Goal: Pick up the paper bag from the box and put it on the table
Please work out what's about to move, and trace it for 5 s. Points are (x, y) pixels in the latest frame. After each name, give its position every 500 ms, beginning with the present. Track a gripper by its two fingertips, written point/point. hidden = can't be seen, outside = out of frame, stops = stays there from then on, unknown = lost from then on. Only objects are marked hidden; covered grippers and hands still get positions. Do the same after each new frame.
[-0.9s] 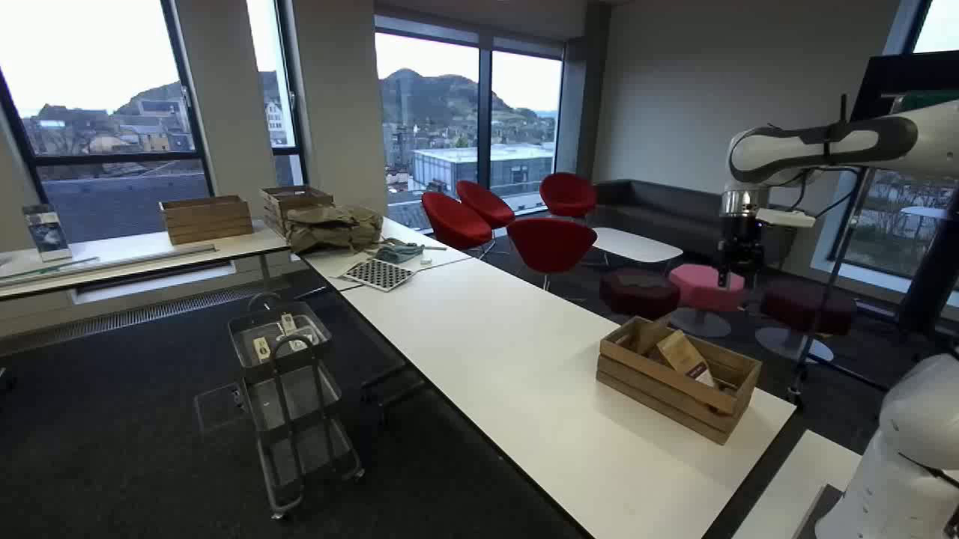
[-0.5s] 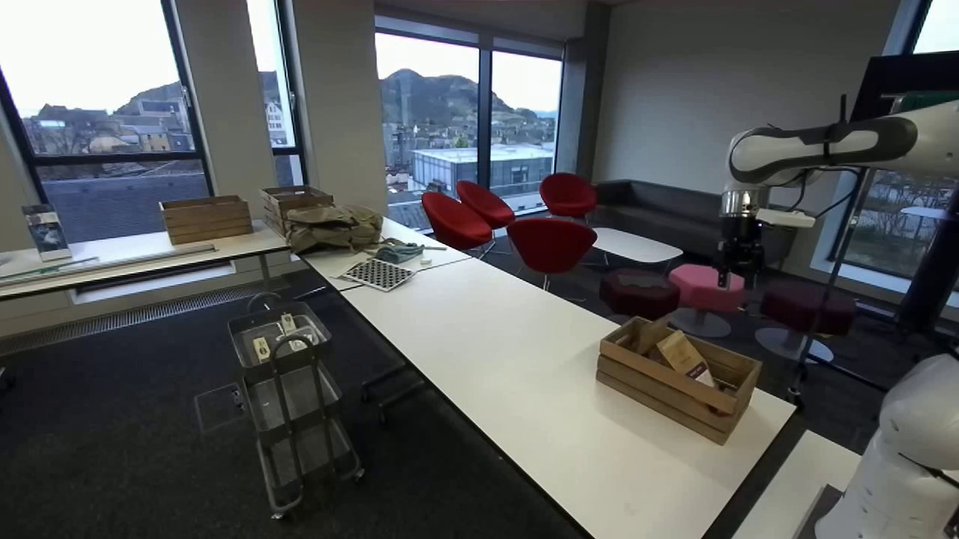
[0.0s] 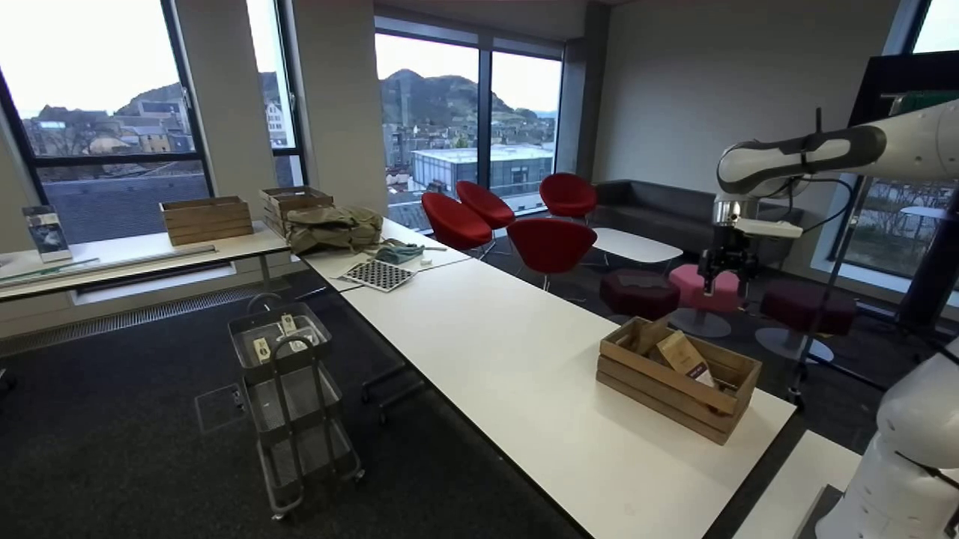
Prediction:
brown paper bag: (653, 349) (653, 349) (653, 349) (653, 349) (653, 349) (653, 349) (653, 349) (653, 349) (653, 347) (652, 338) (652, 329)
gripper: (743, 297)/(712, 296) (718, 310)/(683, 304) (710, 309)/(674, 299) (708, 311)/(672, 303) (689, 318)/(656, 309) (683, 326)/(651, 315) (677, 330)/(646, 319) (672, 330)/(646, 321) (666, 333)/(658, 330) (667, 322)/(667, 322) (671, 299)/(670, 299)

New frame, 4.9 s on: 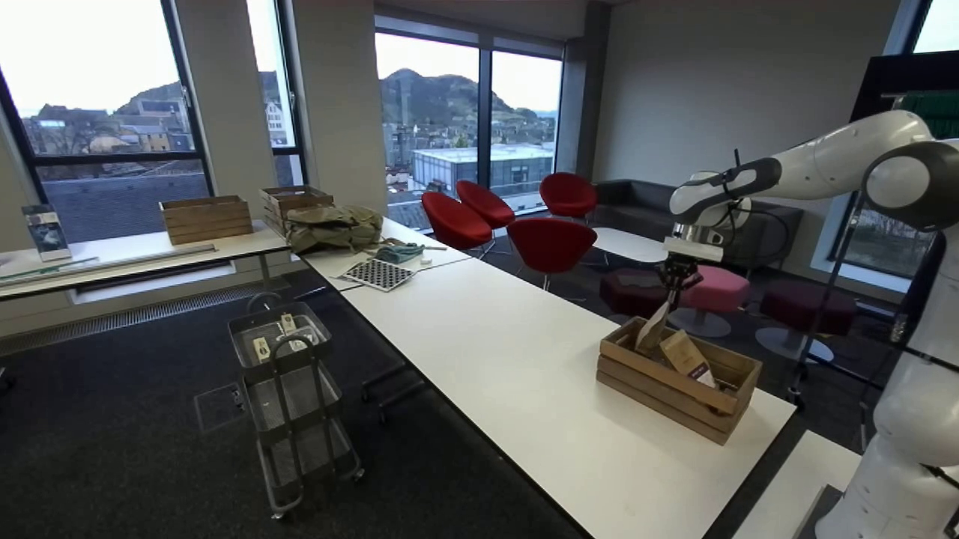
brown paper bag: (652, 331) (650, 317) (649, 311) (638, 336) (634, 368) (622, 381) (610, 393) (605, 401) stops
gripper: (671, 302)/(671, 302) (662, 286)/(662, 286) (659, 282)/(659, 281) (649, 311)/(649, 311) (642, 338)/(642, 338) (628, 360)/(627, 360) (612, 361)/(612, 361) (607, 379)/(606, 379) (611, 367)/(597, 373) (622, 323)/(596, 333) (624, 318)/(597, 326)

